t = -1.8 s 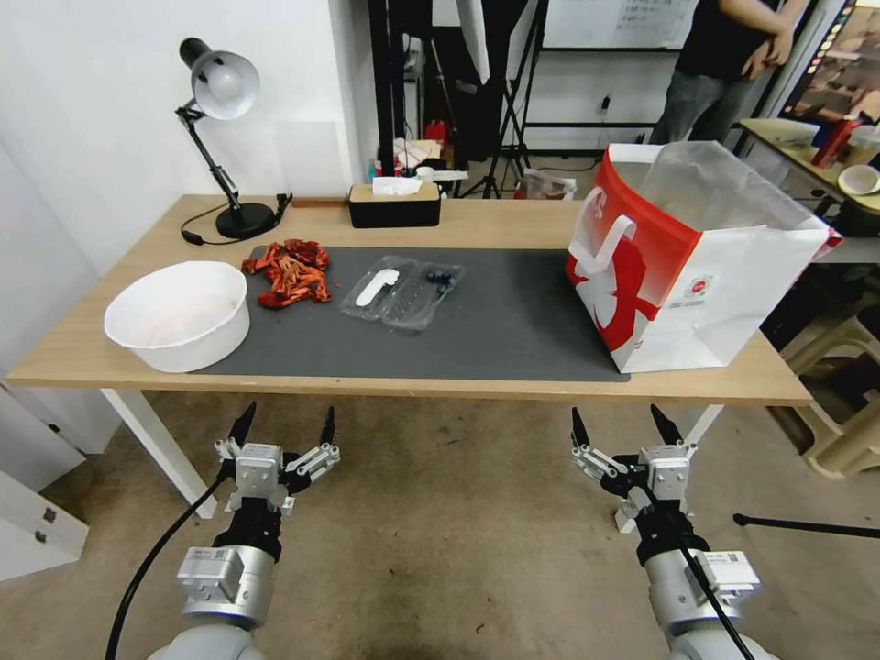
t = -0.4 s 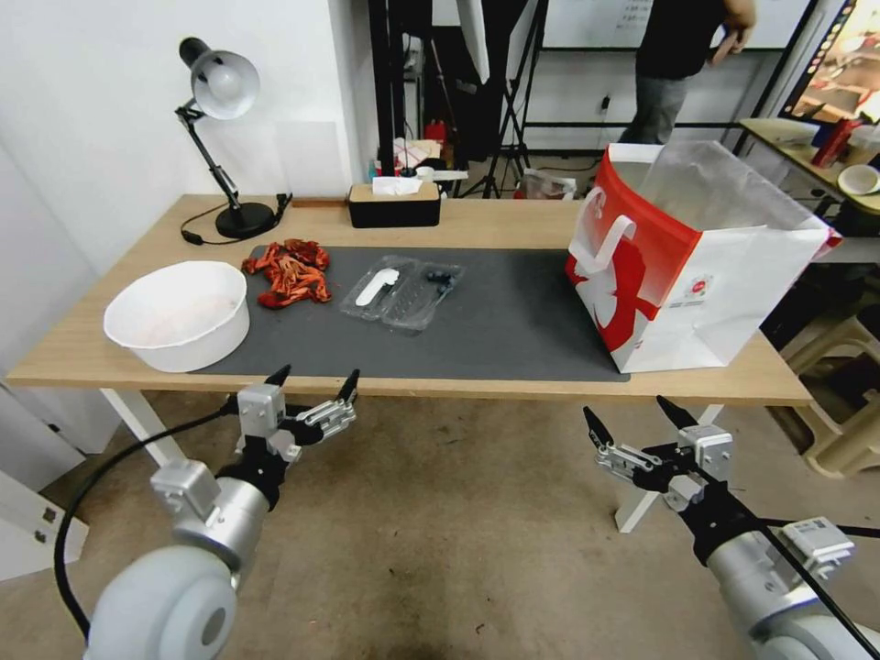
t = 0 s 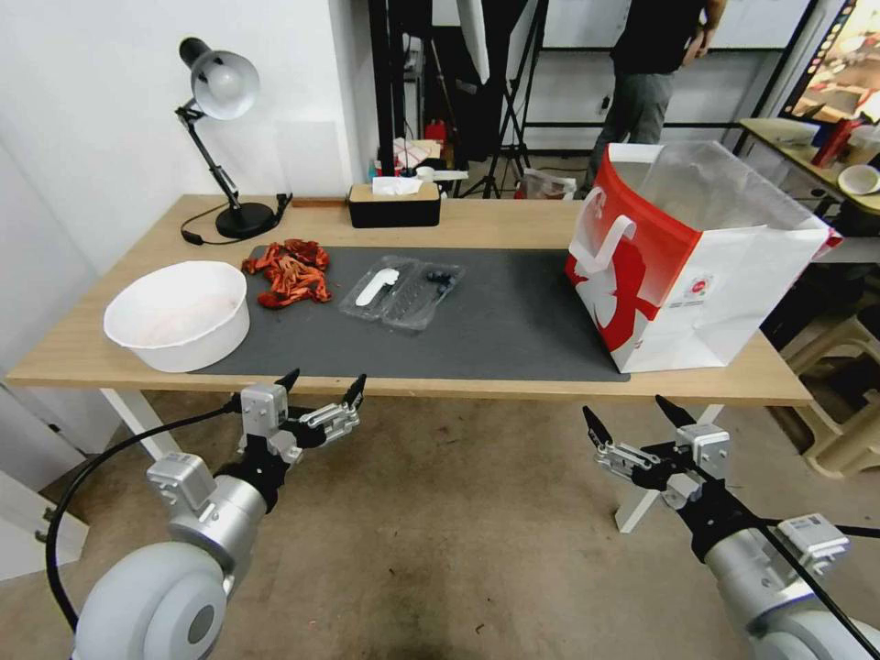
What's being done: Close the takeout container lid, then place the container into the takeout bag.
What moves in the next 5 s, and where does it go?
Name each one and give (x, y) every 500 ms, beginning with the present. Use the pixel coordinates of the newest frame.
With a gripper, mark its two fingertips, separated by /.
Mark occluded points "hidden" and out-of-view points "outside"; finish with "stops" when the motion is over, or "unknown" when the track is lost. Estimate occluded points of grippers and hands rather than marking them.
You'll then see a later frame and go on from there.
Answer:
robot's left gripper: (301, 372)/(364, 376) (292, 377)/(355, 380) (279, 383)/(341, 383) (274, 388)/(335, 387) (272, 387)/(333, 386) (276, 384)/(337, 382) stops
robot's right gripper: (656, 398)/(586, 409) (622, 357)/(561, 365) (507, 295)/(452, 300) (471, 297)/(418, 303) (464, 307)/(413, 311) (482, 314)/(431, 316) (497, 313)/(446, 314) (506, 311)/(456, 312) (499, 288)/(448, 292) (521, 257)/(465, 268) (612, 348)/(546, 357)

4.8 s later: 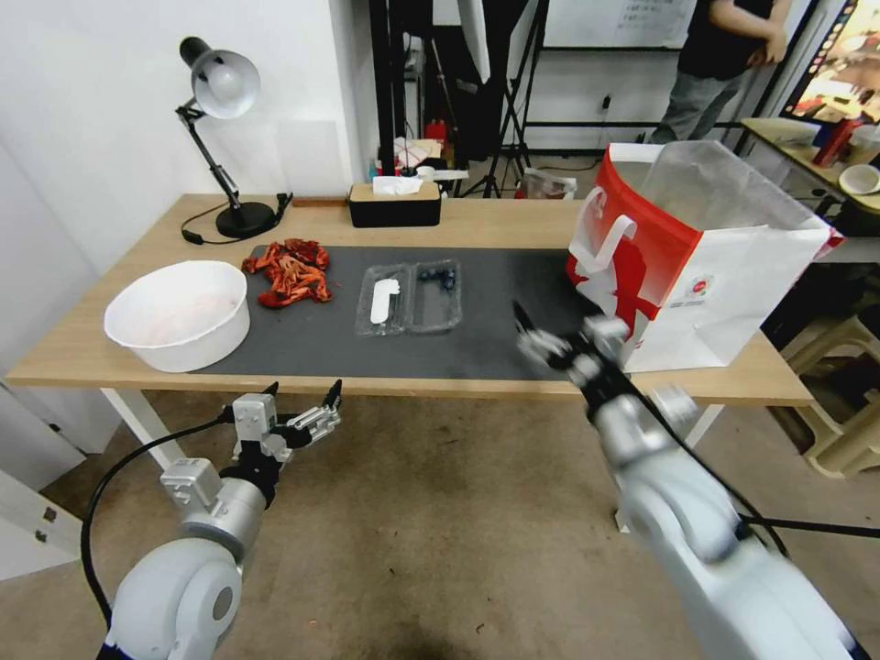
clear plastic takeout container: (410, 297) (410, 297) (411, 297) (411, 297) (410, 297) (410, 297) (409, 297) (415, 293) (425, 286) (433, 283) (437, 287)
robot's left gripper: (280, 384)/(340, 381) (288, 382)/(347, 379) (325, 365)/(367, 341) (376, 350)/(398, 310) (400, 328)/(425, 289) (402, 336)/(429, 299) (397, 337)/(424, 300) (388, 334)/(413, 296) (394, 298)/(413, 259) (445, 282)/(471, 248) (455, 306)/(478, 288)
robot's right gripper: (582, 300)/(520, 309) (618, 394)/(551, 402) (613, 392)/(546, 401) (604, 387)/(539, 397) (607, 396)/(541, 406) (608, 397)/(543, 406) (610, 396)/(544, 405) (608, 403)/(543, 413) (608, 409)/(542, 419) (610, 407)/(544, 417) (602, 365)/(542, 371)

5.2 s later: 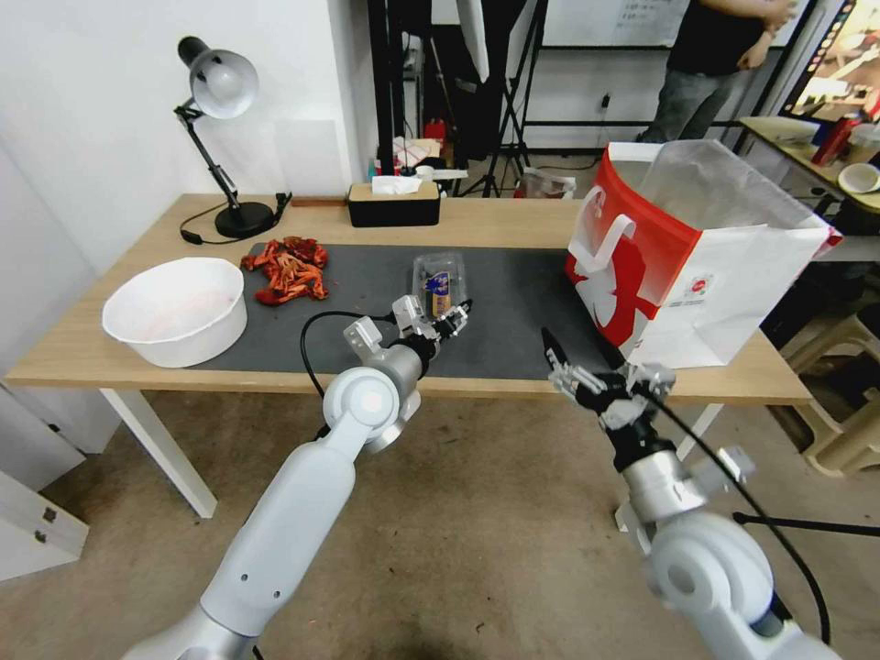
clear plastic takeout container: (439, 289) (439, 289) (439, 290) (437, 290) (433, 289) (432, 290) (447, 288) (457, 271) (488, 228) (585, 160) (682, 91)
robot's left gripper: (457, 312)/(472, 301) (457, 310)/(457, 310) (451, 310)/(451, 310) (449, 310)/(449, 310) (447, 308)/(447, 308) (439, 308)/(439, 308) (388, 297)/(388, 297) (346, 337)/(365, 338) (270, 368)/(326, 372) (268, 387)/(328, 390) (271, 396)/(331, 399)
robot's right gripper: (597, 336)/(545, 335) (547, 280)/(515, 257) (495, 287)/(458, 265) (475, 297)/(436, 278) (458, 303)/(427, 288) (448, 301)/(439, 297) (450, 289)/(450, 289) (470, 274)/(470, 274) (464, 262)/(464, 262) (487, 208)/(487, 208) (678, 100)/(678, 100)

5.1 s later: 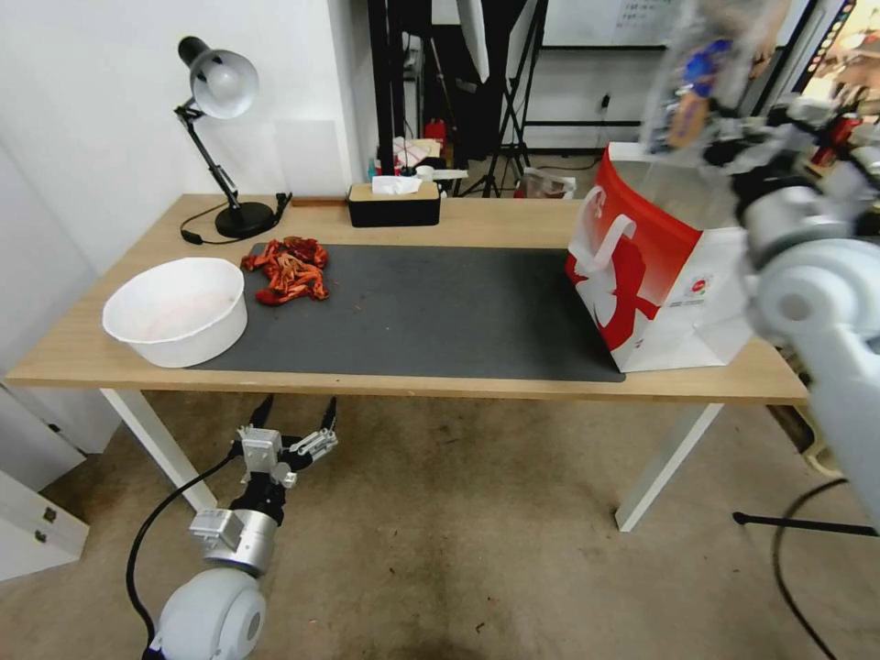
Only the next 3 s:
clear plastic takeout container: (701, 77) (738, 113) hidden hidden hidden hidden hidden
robot's right gripper: (715, 96)/(715, 96) (763, 153)/(748, 148) (762, 160)/(710, 146) (689, 207)/(620, 211) (684, 358)/(613, 362) (657, 415)/(590, 417) unknown

